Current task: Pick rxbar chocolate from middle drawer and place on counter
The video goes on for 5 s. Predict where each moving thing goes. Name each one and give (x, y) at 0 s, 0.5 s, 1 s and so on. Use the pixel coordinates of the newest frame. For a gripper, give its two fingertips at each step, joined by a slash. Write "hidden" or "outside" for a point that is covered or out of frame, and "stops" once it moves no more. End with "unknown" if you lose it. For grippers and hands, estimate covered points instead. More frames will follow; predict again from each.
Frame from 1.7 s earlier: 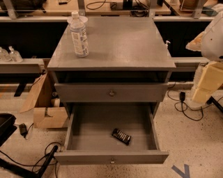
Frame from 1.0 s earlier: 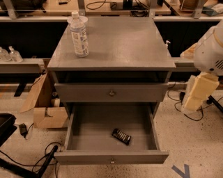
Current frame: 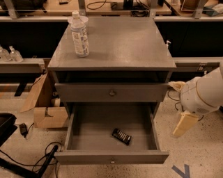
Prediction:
robot gripper with yellow fingers: (169, 83)/(174, 136) (168, 88)/(173, 139) (161, 95)/(163, 141) (151, 103)/(150, 145) (146, 111)/(142, 149) (142, 114)/(135, 150) (136, 114)/(128, 147) (131, 115)/(120, 143) (130, 118)/(118, 144) (130, 123)/(119, 147) (130, 128)/(119, 150)

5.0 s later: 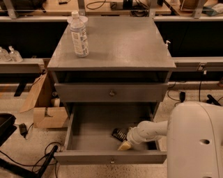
black rxbar chocolate bar: (122, 137) (122, 137) (121, 137) (121, 138) (121, 138) (129, 141) (142, 135) (154, 121) (160, 102) (158, 82) (153, 69)
robot gripper with yellow fingers: (130, 128)/(119, 150) (127, 129)/(119, 148) (125, 132)/(120, 145) (124, 134)/(121, 143) (124, 134)/(121, 143) (131, 137)/(129, 142) (142, 131)/(141, 135) (155, 116)/(155, 120) (161, 97)/(160, 100) (160, 77)/(159, 80) (154, 64)/(153, 67)

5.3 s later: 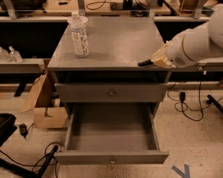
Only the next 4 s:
black rxbar chocolate bar: (151, 63) (143, 59) (135, 55) (129, 53) (129, 52) (130, 52) stops
robot gripper with yellow fingers: (152, 58)/(151, 61) (144, 55)/(144, 58) (137, 53)/(137, 56) (131, 51)/(132, 54) (131, 50)/(131, 56) (132, 47)/(131, 61) (136, 38)/(133, 69) (141, 28)/(136, 61) (156, 1)/(145, 38)

